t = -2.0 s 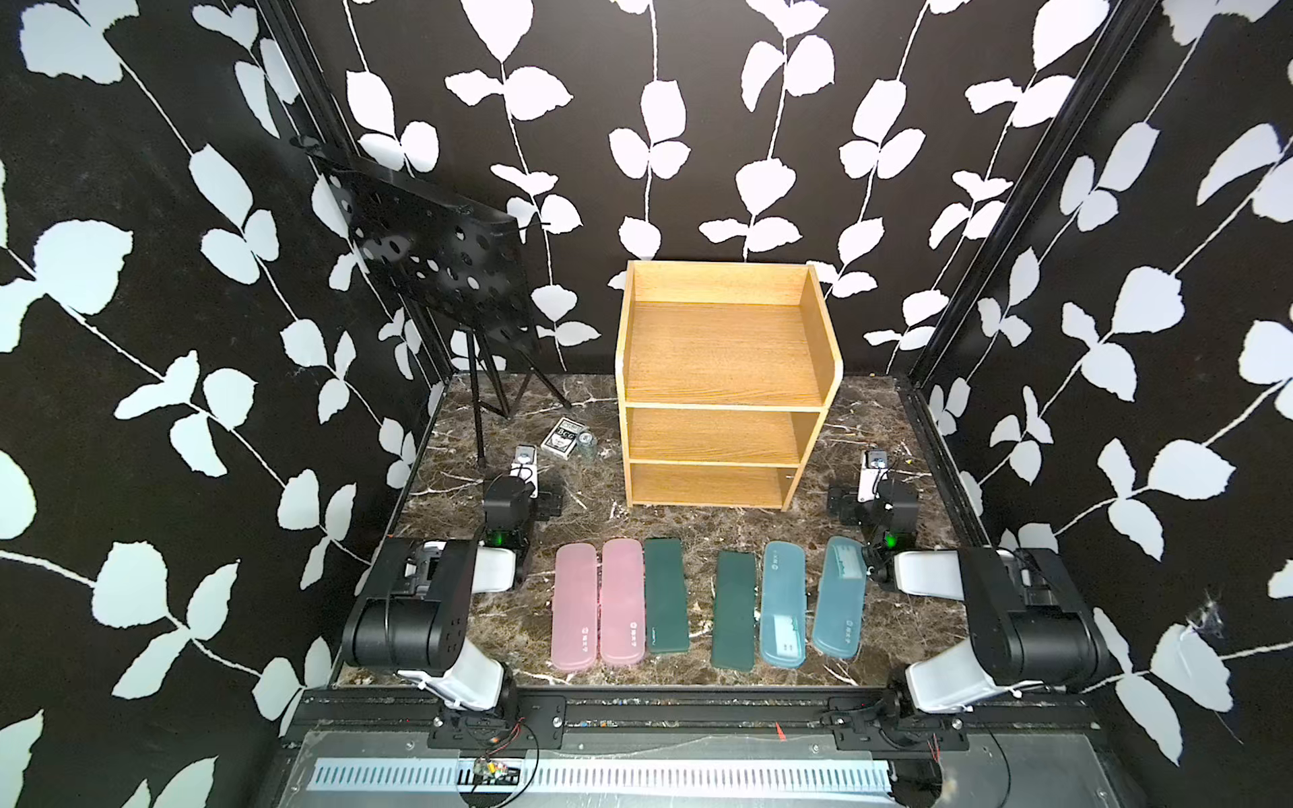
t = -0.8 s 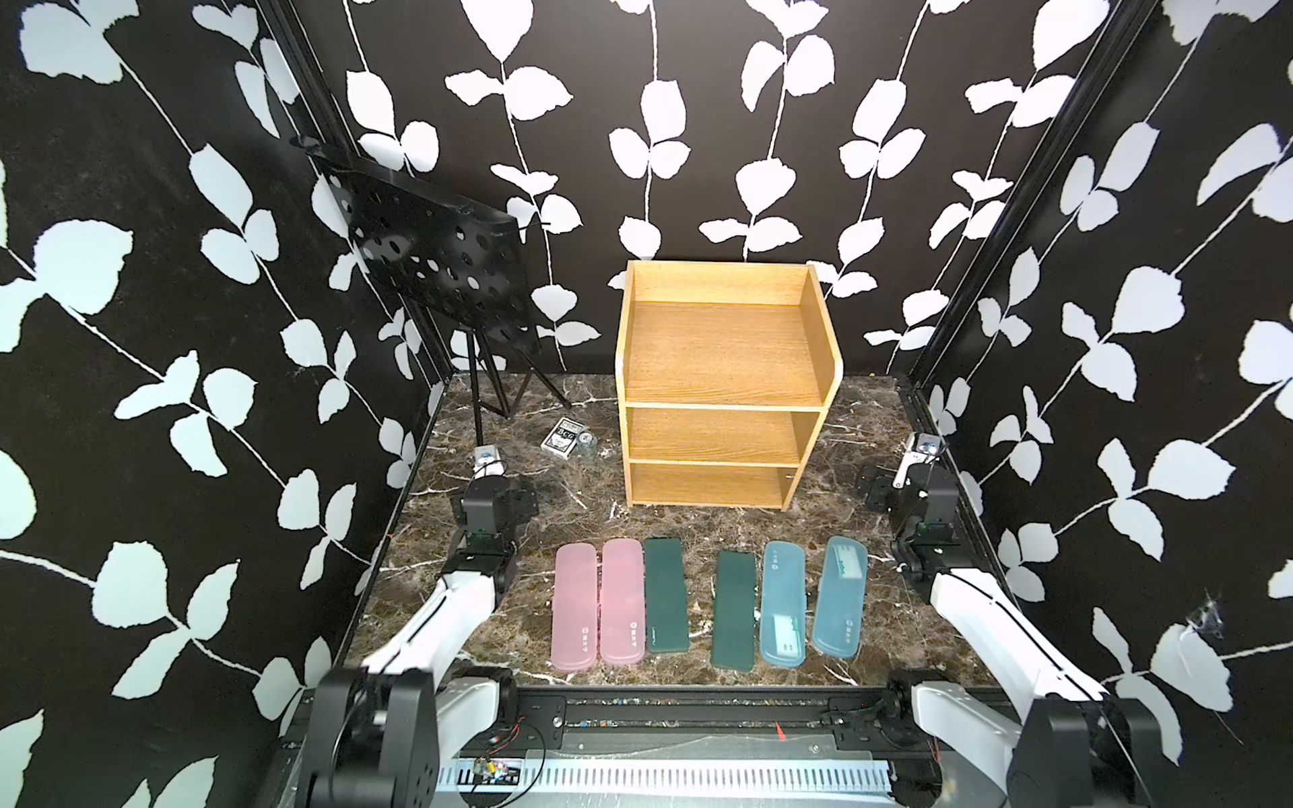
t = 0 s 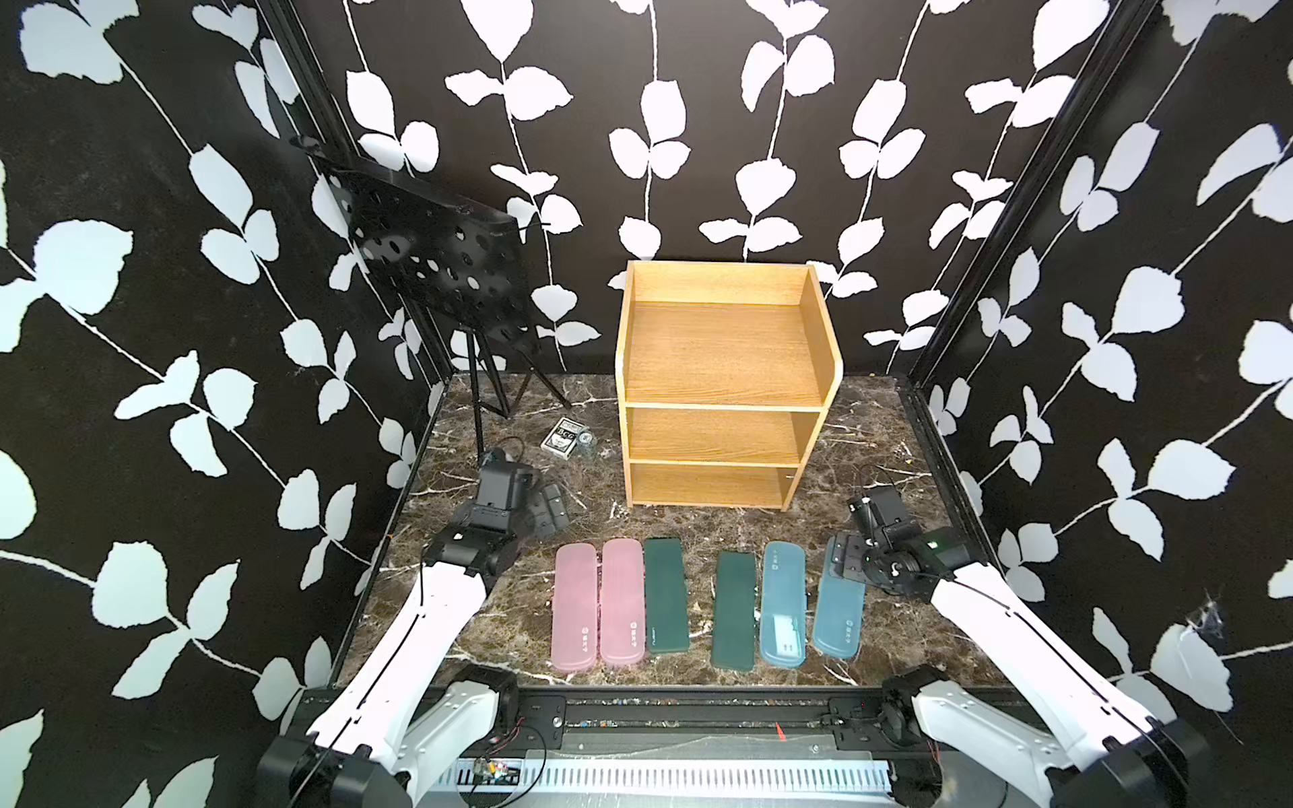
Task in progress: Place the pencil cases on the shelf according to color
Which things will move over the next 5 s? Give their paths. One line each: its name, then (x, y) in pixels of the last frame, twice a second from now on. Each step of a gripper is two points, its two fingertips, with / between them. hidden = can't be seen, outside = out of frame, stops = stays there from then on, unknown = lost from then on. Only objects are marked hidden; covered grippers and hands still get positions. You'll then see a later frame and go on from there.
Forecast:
ribbed light blue pencil case: (840, 596) (840, 596) (840, 596) (840, 596) (839, 598) (834, 598) (826, 587) (818, 573) (807, 558) (783, 542) (775, 530)
robot's left gripper: (509, 522)/(557, 500) (530, 521)/(579, 503) (548, 517)/(597, 504) (561, 514)/(611, 504) (563, 512)/(613, 503) (571, 501)/(620, 493) (573, 495)/(623, 488) (572, 493)/(621, 485) (567, 491)/(617, 483) (561, 486)/(612, 476) (557, 487)/(609, 478)
robot's right gripper: (841, 558)/(891, 573) (823, 588)/(872, 605) (820, 609)/(871, 627) (818, 612)/(868, 630) (809, 609)/(858, 628) (806, 618)/(855, 635) (806, 624)/(847, 638) (811, 612)/(853, 623) (787, 608)/(828, 606) (758, 585)/(782, 576) (797, 576)/(849, 570)

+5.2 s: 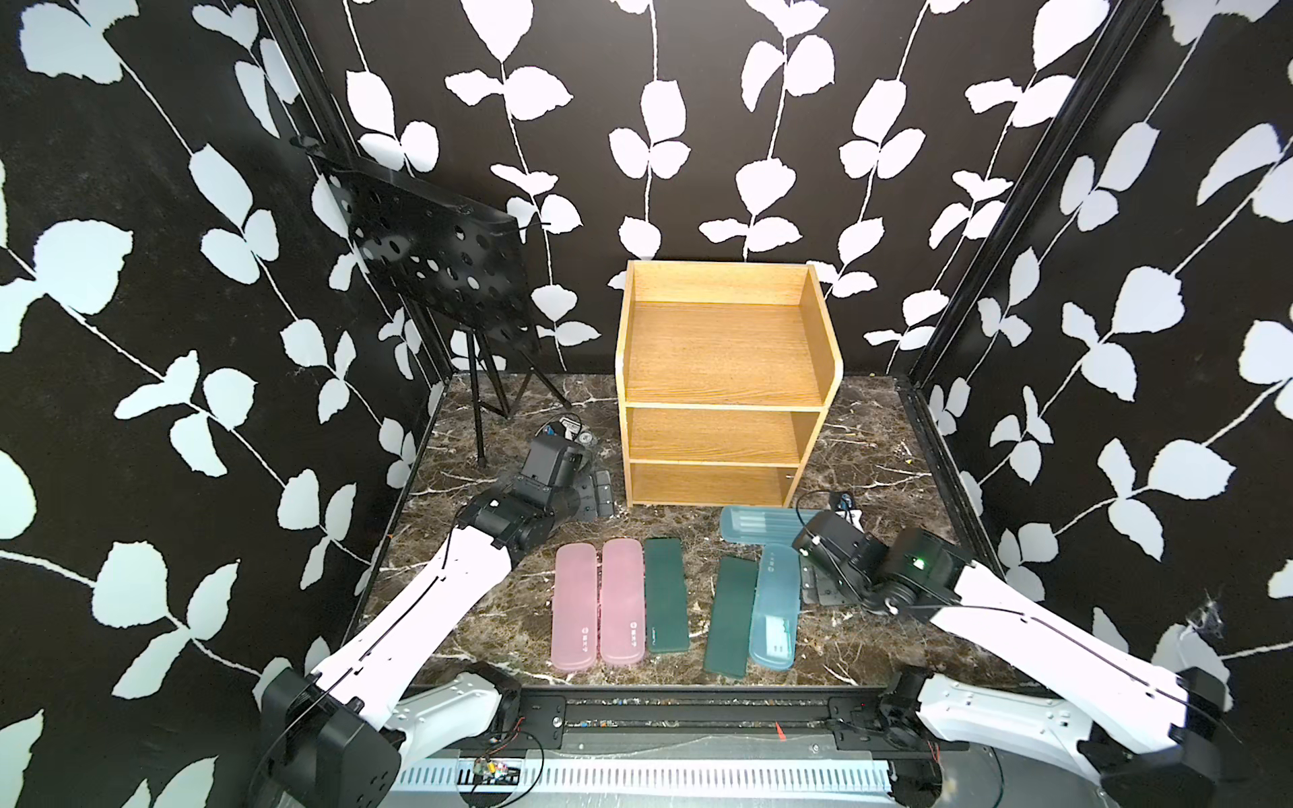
robot's right gripper: (809, 572)/(864, 572) (755, 598)/(806, 602) (780, 606)/(834, 617) (768, 610)/(820, 619) (743, 604)/(794, 609) (767, 610)/(821, 620) (751, 600)/(801, 611) (754, 599)/(800, 600) (757, 613)/(809, 618) (750, 628)/(797, 635) (769, 627)/(810, 631)

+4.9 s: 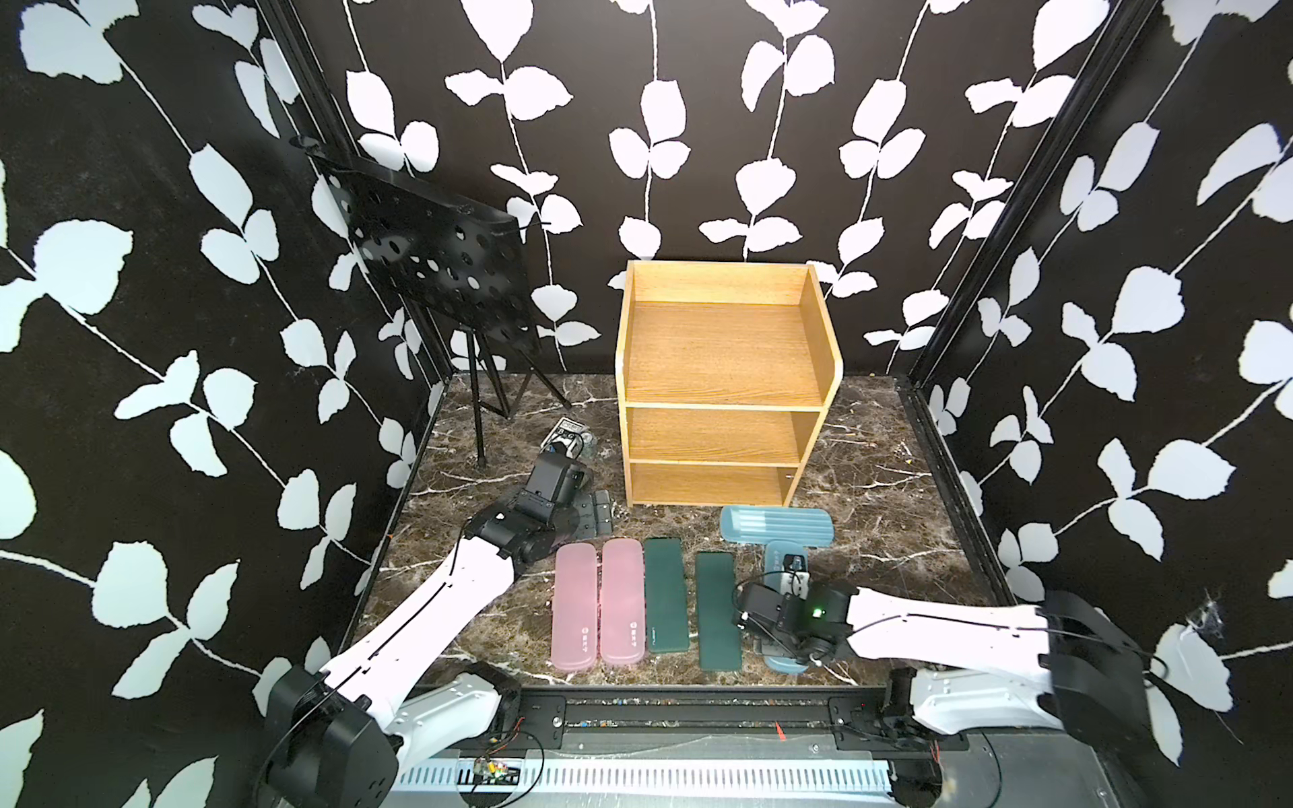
ribbed light blue pencil case: (776, 527) (776, 527) (776, 527) (776, 527) (776, 527) (776, 527) (776, 527) (777, 527) (779, 527) (782, 538) (786, 553)
light blue pencil case with label: (786, 606) (752, 535) (794, 407) (773, 341) (770, 366) stops
robot's left gripper: (557, 516)/(607, 507) (553, 485)/(606, 475) (556, 487)/(608, 478) (563, 488)/(615, 480) (564, 498)/(615, 490) (562, 504)/(613, 496) (565, 509)/(615, 500) (564, 510)/(614, 501) stops
robot's right gripper: (765, 630)/(806, 636) (736, 581)/(778, 574) (768, 456)/(814, 452) (749, 374)/(794, 374) (744, 375)/(794, 374) (808, 339)/(865, 342) (850, 495)/(893, 501) (806, 503)/(844, 516) (804, 500)/(840, 515) (802, 505)/(837, 522) (813, 547)/(850, 566)

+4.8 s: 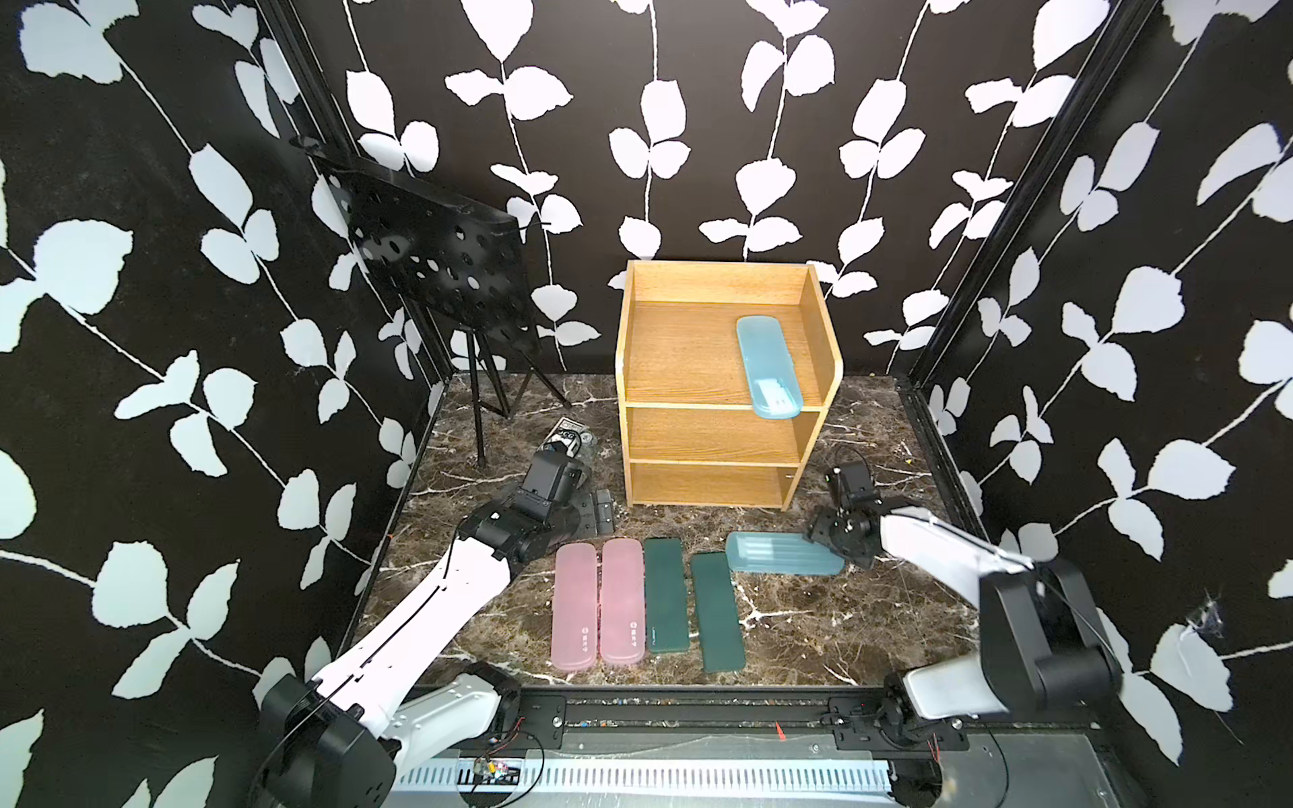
robot's right gripper: (812, 533)/(847, 552) (823, 553)/(867, 570) (803, 532)/(837, 544) (810, 574)/(847, 588) (787, 571)/(839, 567) (765, 578)/(806, 554) (757, 578)/(797, 557) (765, 587)/(811, 577) (783, 604)/(835, 601) (775, 620)/(821, 617) (784, 630)/(823, 625)

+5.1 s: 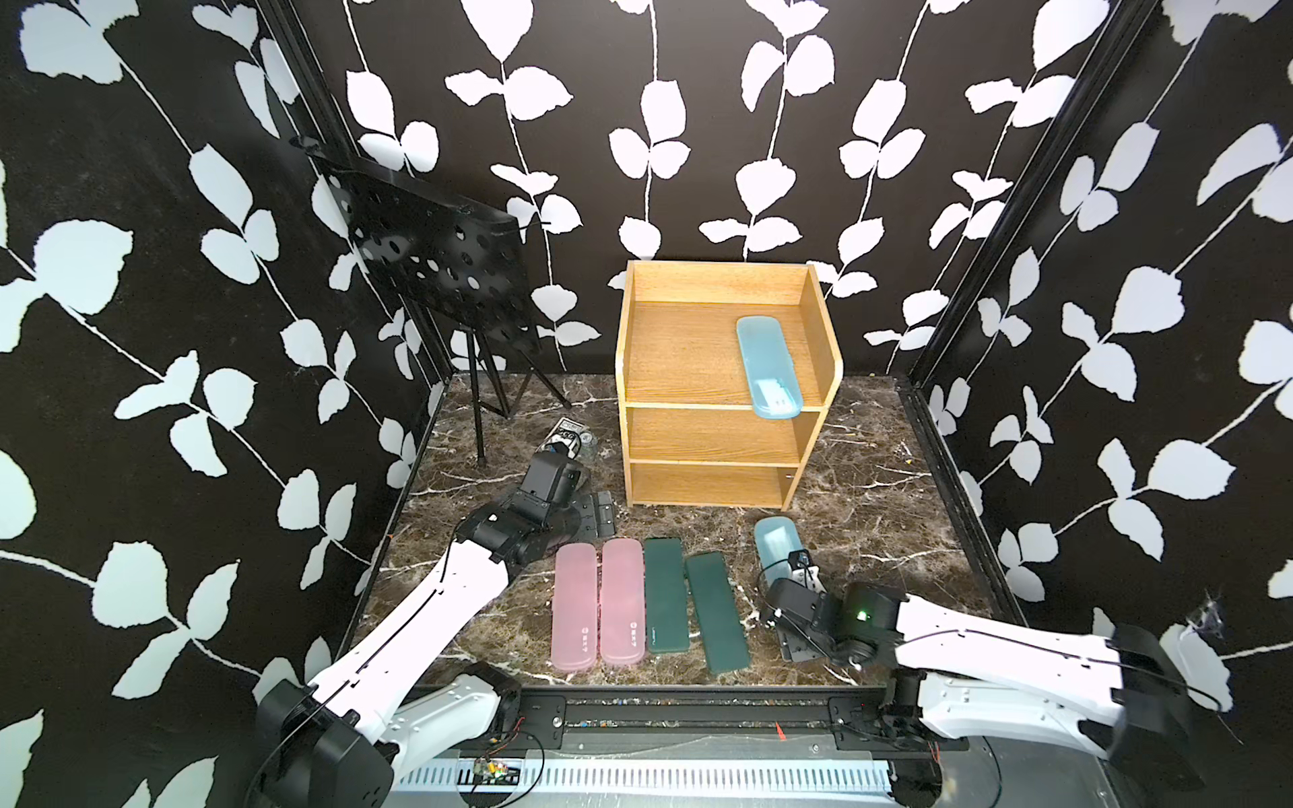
ribbed light blue pencil case: (788, 578) (787, 498) (795, 412) (731, 339) (707, 336) (709, 351) stops
robot's left gripper: (564, 519)/(614, 510) (565, 492)/(616, 485) (567, 486)/(618, 480) (564, 492)/(616, 487) (560, 507)/(612, 501) (560, 512)/(611, 505) (559, 521)/(610, 515) (563, 528)/(614, 520) stops
robot's right gripper: (784, 631)/(824, 625) (741, 594)/(779, 579) (768, 492)/(812, 483) (712, 398)/(755, 397) (684, 385)/(731, 386) (681, 361)/(738, 362) (753, 434)/(810, 433) (704, 583)/(758, 576) (696, 609)/(748, 605) (718, 597)/(769, 593) (716, 628)/(768, 622)

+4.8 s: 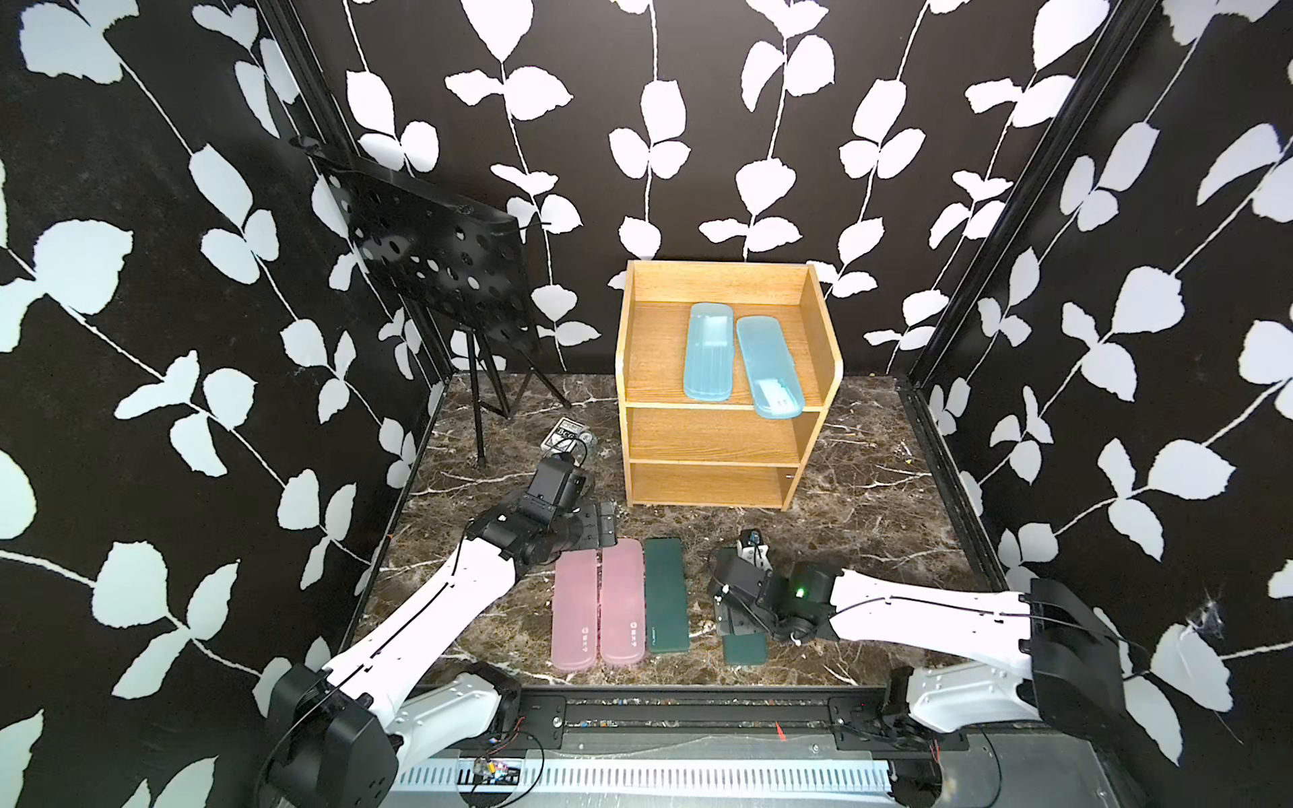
dark green pencil case: (739, 606) (739, 606) (742, 606) (745, 573) (749, 489) (733, 490) (712, 512) (691, 533) stops
robot's right gripper: (721, 607)/(774, 603) (716, 636)/(769, 634) (730, 635)/(777, 637) (734, 617)/(771, 615) (734, 514)/(771, 518) (723, 479)/(759, 483) (709, 475)/(756, 482) (712, 474)/(760, 482) (704, 567)/(750, 544) (707, 573)/(736, 535) (703, 560)/(727, 521)

